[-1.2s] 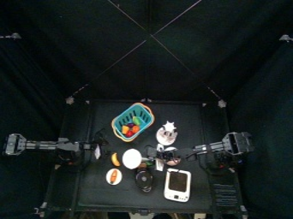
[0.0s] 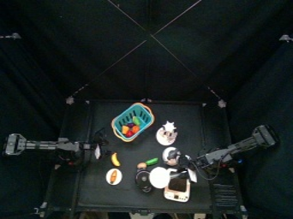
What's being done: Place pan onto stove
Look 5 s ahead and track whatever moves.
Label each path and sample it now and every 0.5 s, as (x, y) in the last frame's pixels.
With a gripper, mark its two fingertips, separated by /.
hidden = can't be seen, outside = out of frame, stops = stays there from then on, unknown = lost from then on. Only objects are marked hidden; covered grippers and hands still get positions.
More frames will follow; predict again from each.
white toy pan with black handle: (161, 177) (172, 182) (176, 182) (179, 181) (179, 181) (180, 183) (182, 184) stops
robot's right gripper: (180, 180)/(178, 174) (188, 183)/(187, 177) (193, 183)/(192, 177) (195, 183)/(194, 177) (195, 185)/(194, 180) (195, 186)/(195, 180) (196, 188)/(195, 179) (191, 184)/(191, 174) (185, 182)/(185, 172) (182, 179)/(182, 172) (179, 176)/(180, 171)

